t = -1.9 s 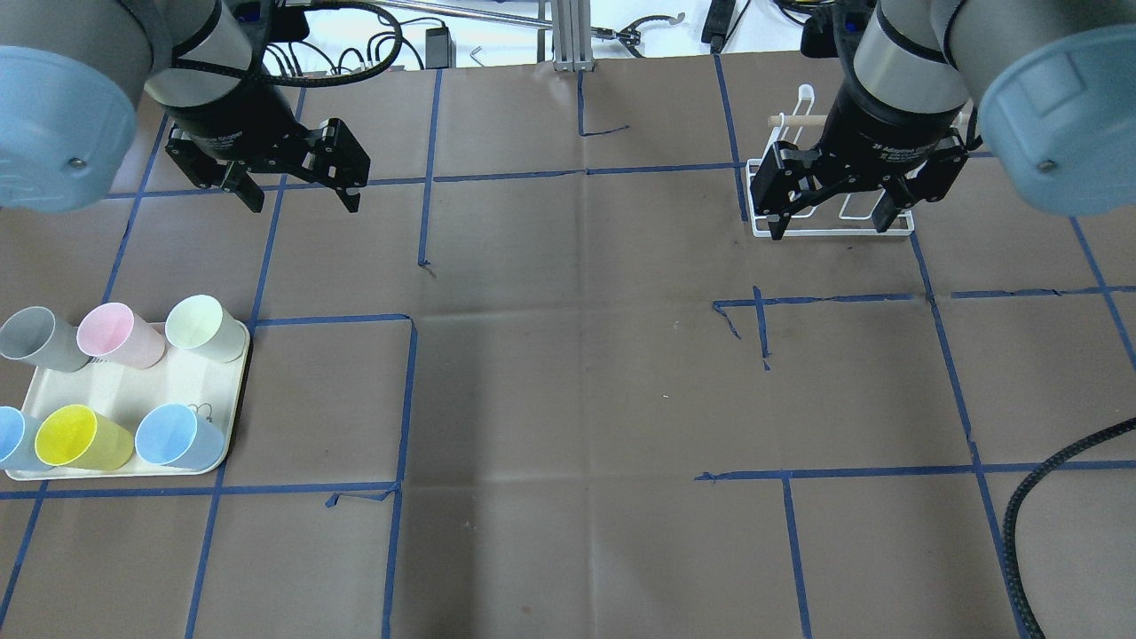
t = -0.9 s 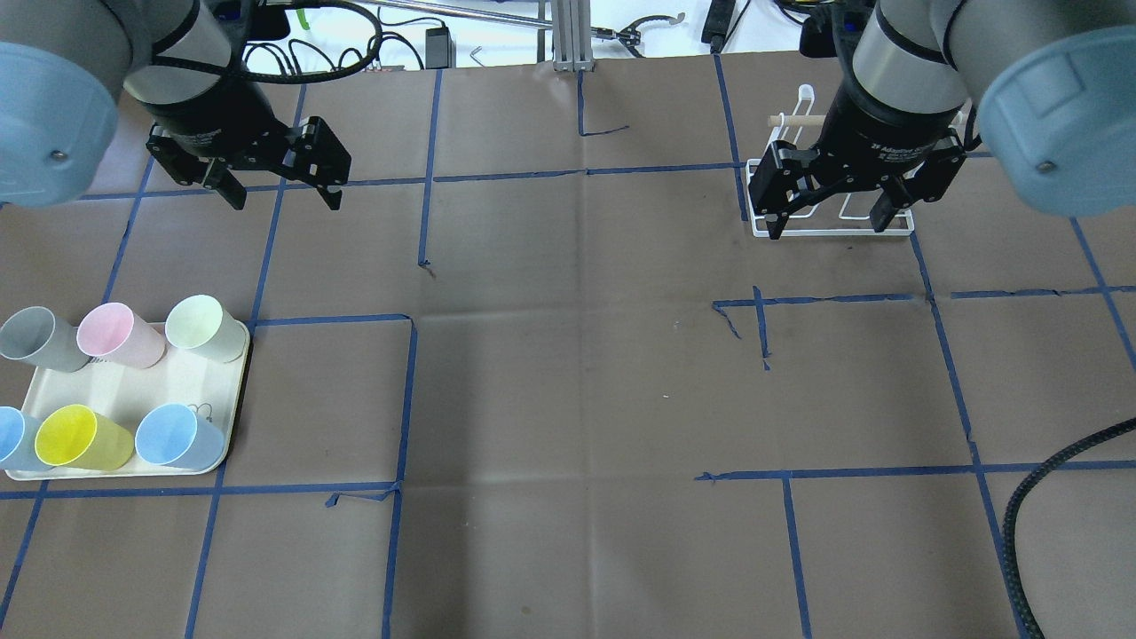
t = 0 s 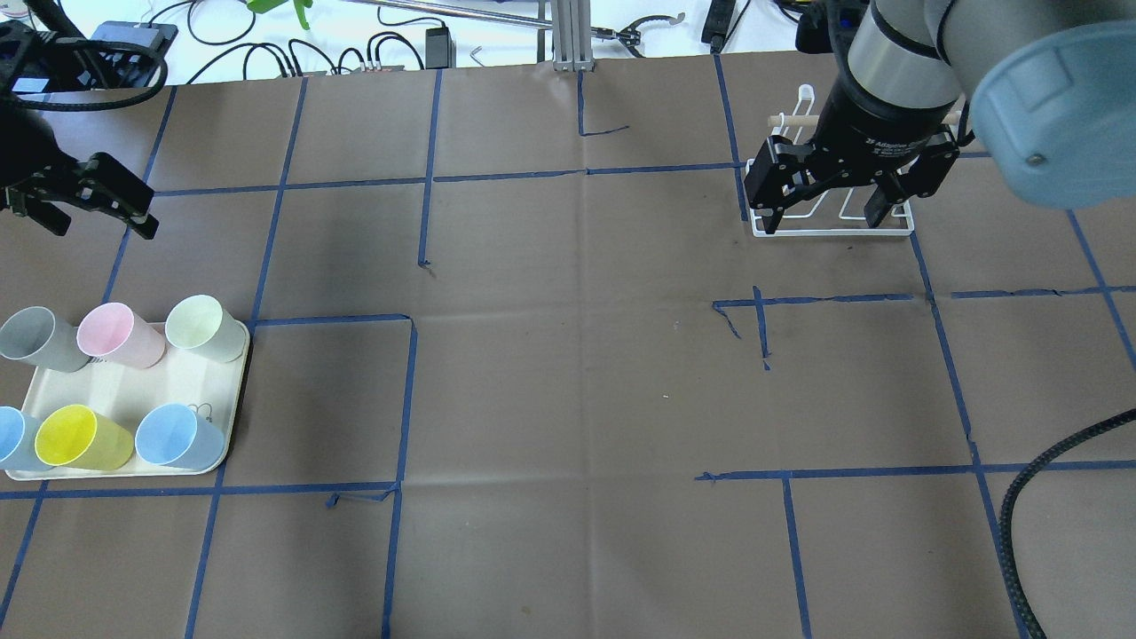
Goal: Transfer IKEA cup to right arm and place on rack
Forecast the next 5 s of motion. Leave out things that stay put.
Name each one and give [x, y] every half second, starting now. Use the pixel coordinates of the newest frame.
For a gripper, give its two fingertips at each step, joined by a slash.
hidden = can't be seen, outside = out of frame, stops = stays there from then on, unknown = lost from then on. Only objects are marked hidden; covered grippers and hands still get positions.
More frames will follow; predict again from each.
white cup: [206, 328] [206, 328] [206, 332] [206, 332] [206, 332] [206, 332] [184, 322] [130, 272] [165, 182] [311, 100] [410, 69]
robot's left gripper: [71, 228]/[152, 231] [93, 268]/[169, 270] [144, 306]/[212, 307] [172, 319]/[236, 317] [185, 330]/[246, 327] [196, 334]/[240, 332] [205, 321]/[206, 321] [148, 268]/[150, 268] [178, 172]/[180, 172] [315, 90]/[316, 90] [418, 65]/[419, 65]
robot's right gripper: [770, 227]/[863, 222] [770, 228]/[863, 222] [770, 228]/[863, 223] [769, 223]/[861, 218] [742, 182]/[831, 182] [687, 144]/[766, 158] [648, 107]/[712, 152] [636, 94]/[678, 160] [642, 108]/[672, 178] [647, 102]/[671, 176] [651, 94]/[673, 170]

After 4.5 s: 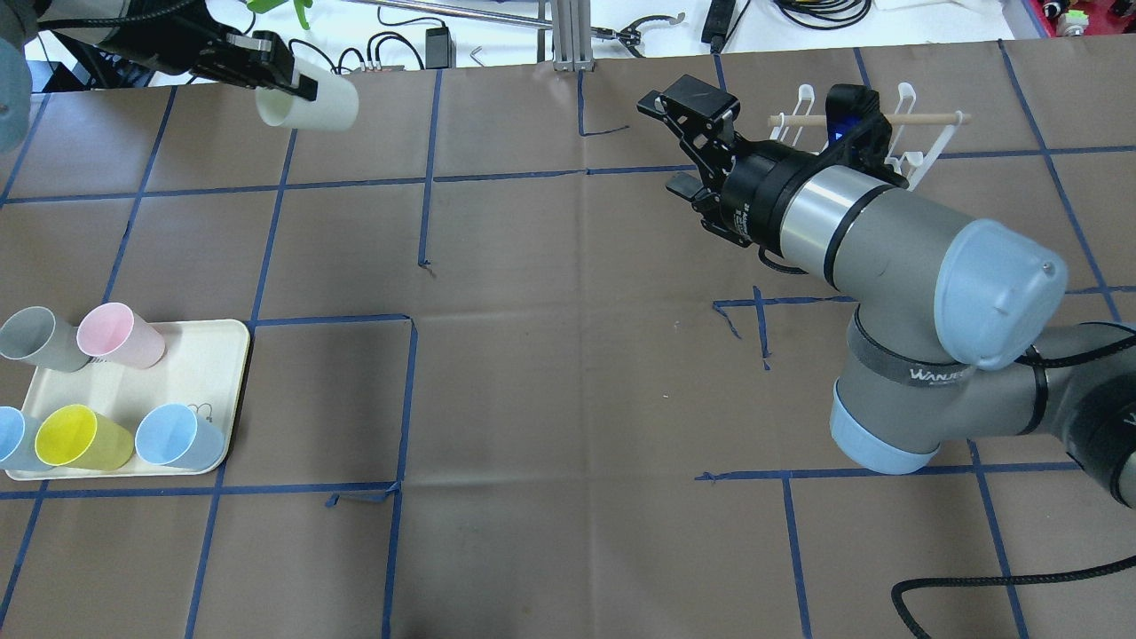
white cup: [307, 101] [407, 70] [488, 107] [541, 139] [549, 142] stops
robot's left gripper: [310, 94]/[312, 94] [415, 64]/[416, 64] [487, 125]/[488, 126] [541, 164]/[542, 165] [550, 168]/[551, 169] stops
robot's right gripper: [646, 103]/[671, 177] [651, 95]/[672, 170] [663, 81]/[677, 161] [662, 119]/[672, 198] [663, 147]/[667, 227] [639, 130]/[640, 213] [608, 117]/[613, 200] [580, 104]/[587, 188] [568, 93]/[576, 177] [565, 95]/[573, 178] [559, 91]/[568, 171]

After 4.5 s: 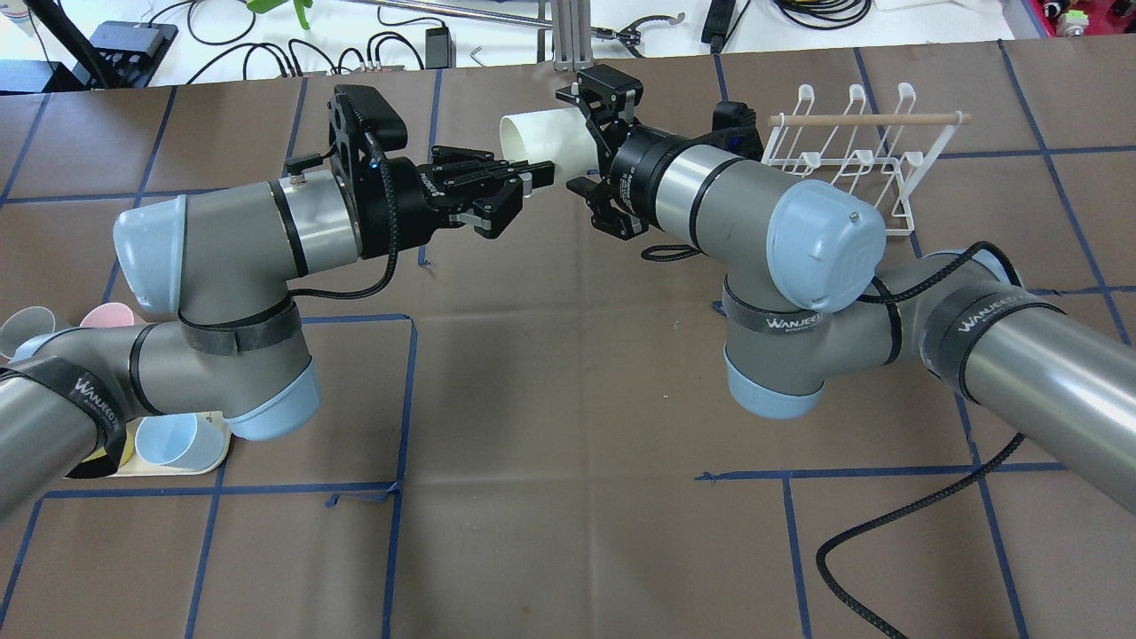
white cup: [552, 144] [551, 143] [549, 142] [548, 142] [557, 137] [602, 104] hidden hidden hidden hidden [807, 72]
robot's left gripper: [552, 169]/[553, 170] [551, 168]/[552, 169] [551, 167]/[552, 168] [547, 162]/[556, 169] [510, 146]/[553, 178] [431, 137]/[481, 160] [353, 135]/[413, 134] [310, 134]/[380, 121] [251, 173]/[334, 158] [203, 214]/[296, 207] [129, 267]/[221, 268]
robot's right gripper: [565, 95]/[573, 178] [560, 91]/[568, 171] [557, 100]/[564, 161] [556, 102]/[563, 161] [558, 98]/[565, 157] [606, 57]/[618, 113] [678, 10]/[705, 52] outside/[797, 4] outside [798, 4]/[846, 6] [791, 41]/[838, 42]

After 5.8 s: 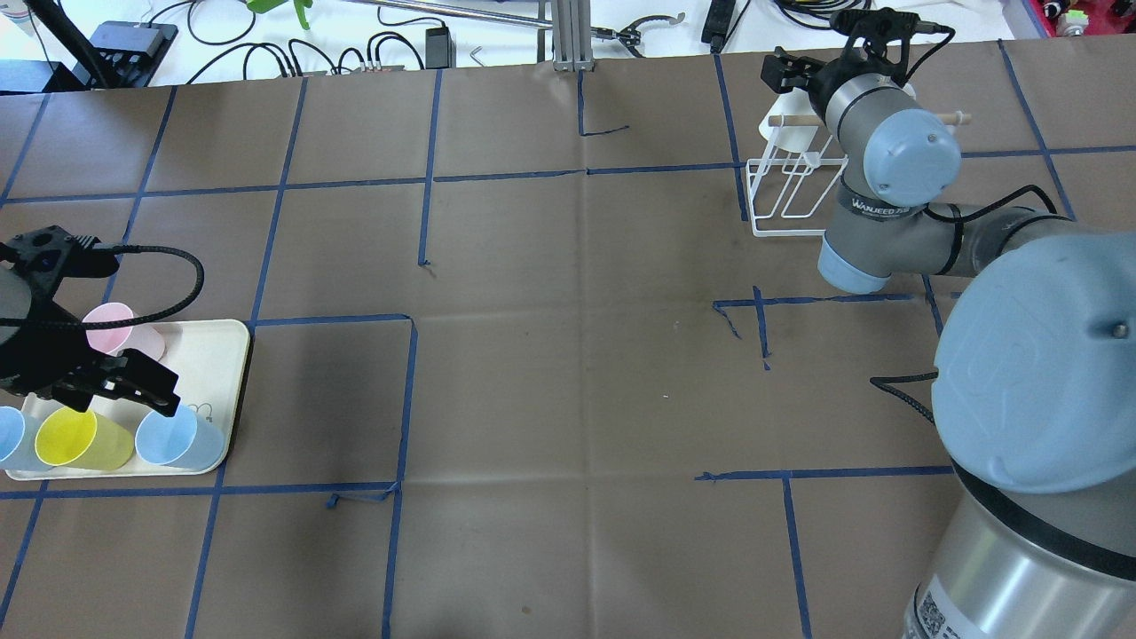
light blue cup: [179, 437] [179, 437] [179, 437] [179, 437] [175, 436] [149, 421] [68, 358] [144, 232] [268, 103] [352, 98] [433, 103]
robot's left gripper: [92, 403]/[173, 406] [138, 421]/[212, 425] [161, 421]/[229, 424] [159, 430]/[223, 430] [166, 432]/[213, 432] [176, 421]/[177, 421] [89, 348]/[91, 348] [117, 204]/[119, 204] [267, 87]/[268, 87] [377, 27]/[378, 27] [444, 81]/[445, 82]
robot's right gripper: [780, 53]/[845, 56] [781, 37]/[847, 41] outside [746, 20]/[822, 27] [694, 62]/[745, 113] [650, 73]/[671, 145] [626, 67]/[634, 147] [625, 72]/[631, 151] [622, 86]/[629, 164] [619, 117]/[623, 195] [620, 119]/[622, 197]

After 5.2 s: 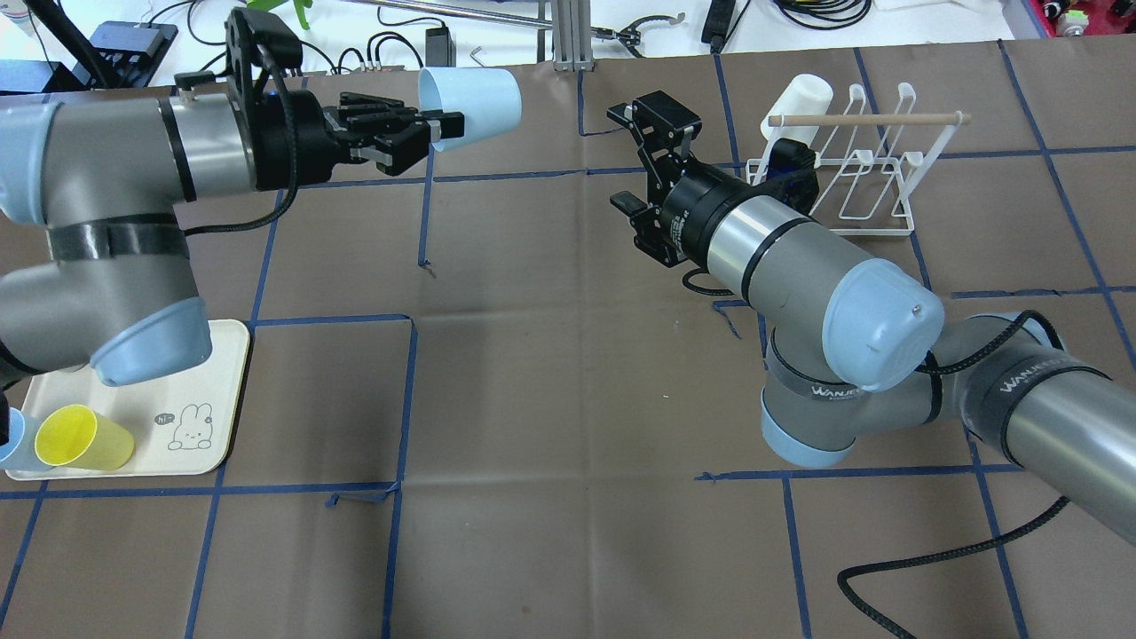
light blue cup: [470, 105] [507, 161] [513, 170] [513, 169] [513, 169] [512, 168] [510, 167] [511, 165] [516, 162] [521, 159] [593, 110]
robot's left gripper: [465, 123]/[465, 124] [502, 184]/[503, 185] [505, 194]/[506, 195] [505, 194]/[506, 195] [505, 193]/[506, 194] [505, 193]/[506, 194] [505, 193]/[506, 194] [503, 191]/[506, 194] [485, 175]/[507, 197] [421, 154]/[463, 189] [323, 137]/[371, 152]
robot's right gripper: [616, 112]/[617, 192] [604, 106]/[605, 187] [581, 128]/[585, 207] [559, 122]/[563, 204] [542, 119]/[548, 201] [530, 113]/[538, 195] [525, 117]/[532, 193] [519, 126]/[525, 185] [518, 128]/[525, 186] [524, 122]/[531, 179] [608, 63]/[616, 119]

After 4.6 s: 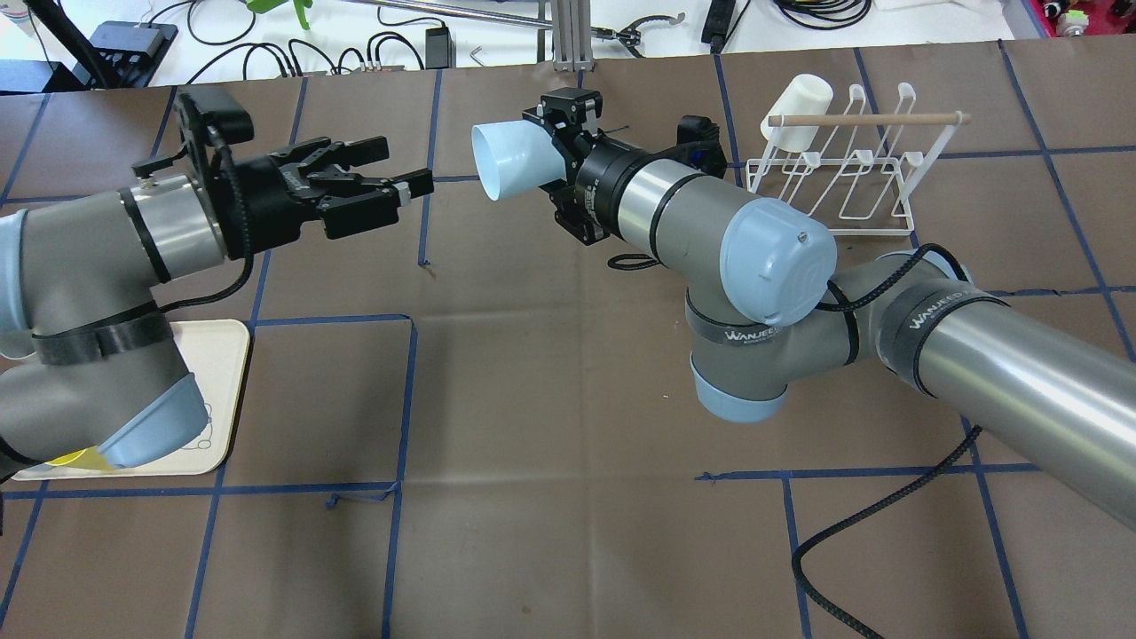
light blue cup: [522, 158] [622, 97] [738, 48] [849, 17] [923, 17] [920, 46] [912, 64] [902, 86] [893, 108] stops
robot's left gripper: [389, 145]/[432, 176] [303, 133]/[353, 140] [273, 139]/[333, 123] [249, 166]/[326, 151] [226, 201]/[316, 189] [250, 210]/[341, 199] [257, 209]/[346, 200] stops
robot's right gripper: [536, 113]/[542, 170] [638, 46]/[650, 99] outside/[768, 32] outside outside [899, 19]/[949, 13] [890, 42]/[938, 37] [889, 54]/[946, 49] [888, 49]/[954, 45] [896, 31]/[966, 31] [878, 70]/[948, 78]

